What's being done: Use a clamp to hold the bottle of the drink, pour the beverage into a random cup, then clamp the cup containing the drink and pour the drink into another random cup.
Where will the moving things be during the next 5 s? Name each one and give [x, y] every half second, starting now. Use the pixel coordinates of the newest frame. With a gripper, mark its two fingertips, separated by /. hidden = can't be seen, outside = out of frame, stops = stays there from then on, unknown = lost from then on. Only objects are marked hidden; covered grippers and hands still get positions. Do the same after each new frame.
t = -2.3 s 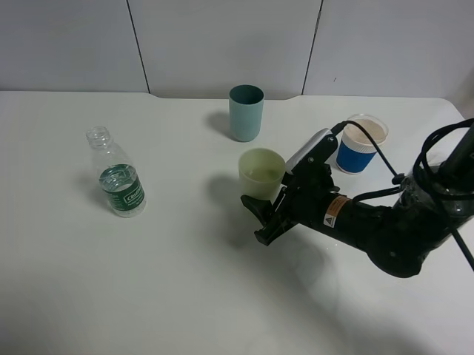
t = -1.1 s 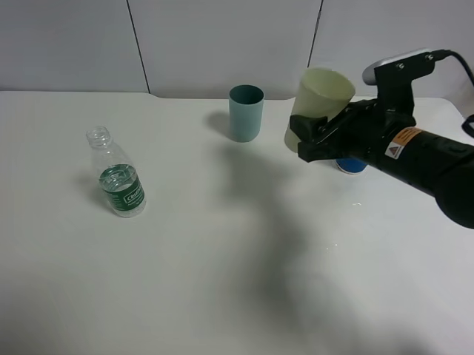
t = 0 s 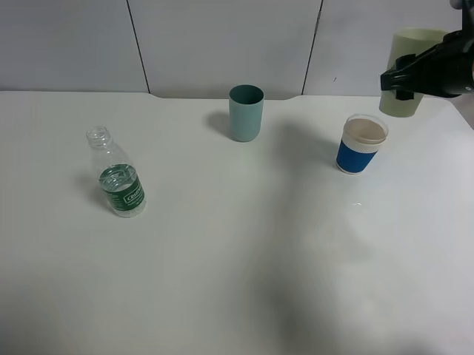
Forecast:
pale green cup: [410, 72] [444, 63] [468, 64] [452, 78] [441, 87] [440, 87] [437, 87] [434, 88] [429, 93] stops
black robot gripper: [397, 62]/[421, 65] [420, 61]/[451, 64] [438, 65]/[473, 66] [422, 82]/[456, 81] [412, 92]/[445, 90] [410, 95]/[443, 91] [408, 99]/[441, 92] [406, 106]/[437, 94] [402, 117]/[433, 98] [403, 119]/[433, 98] [406, 122]/[433, 97]

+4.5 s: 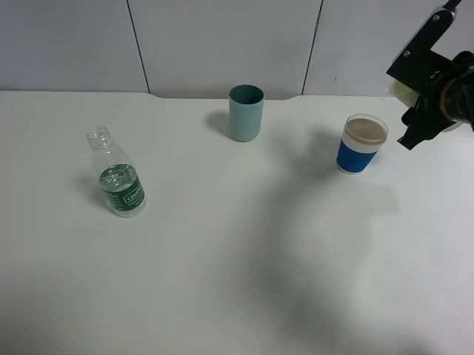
black robot gripper: [403, 119]/[433, 98] [406, 122]/[433, 97] [409, 124]/[433, 96] [411, 126]/[434, 96] [413, 128]/[434, 96] [415, 129]/[435, 96] [418, 130]/[436, 96] [424, 132]/[437, 96] [432, 133]/[438, 97] [437, 133]/[438, 97] [438, 132]/[439, 96]

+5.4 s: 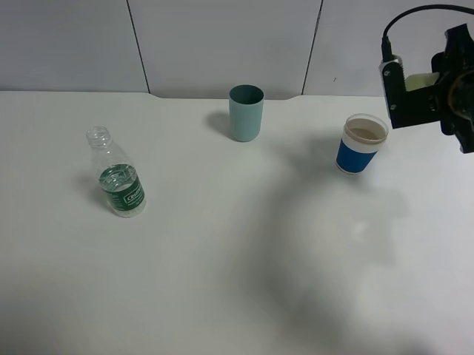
pale green cup: [433, 96] [433, 90] [423, 17] [334, 13] [258, 44] [214, 89] [206, 125] [205, 148] [204, 159] stops
black robot gripper: [444, 132]/[440, 97] [403, 108]/[436, 95] [393, 15]/[429, 21] [313, 12]/[348, 16] [236, 54]/[274, 48] [193, 105]/[230, 95] [187, 140]/[221, 127] [187, 162]/[219, 148] [188, 174]/[218, 159] [187, 175]/[220, 157] [187, 164]/[228, 137]

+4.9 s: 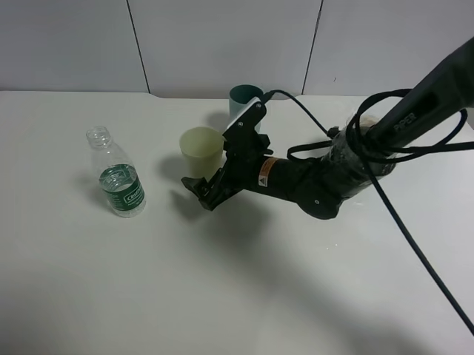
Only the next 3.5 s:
black robot gripper: [182, 180]/[224, 151] [203, 114]/[239, 94] [263, 54]/[295, 36] [355, 49]/[386, 24] outside outside outside outside

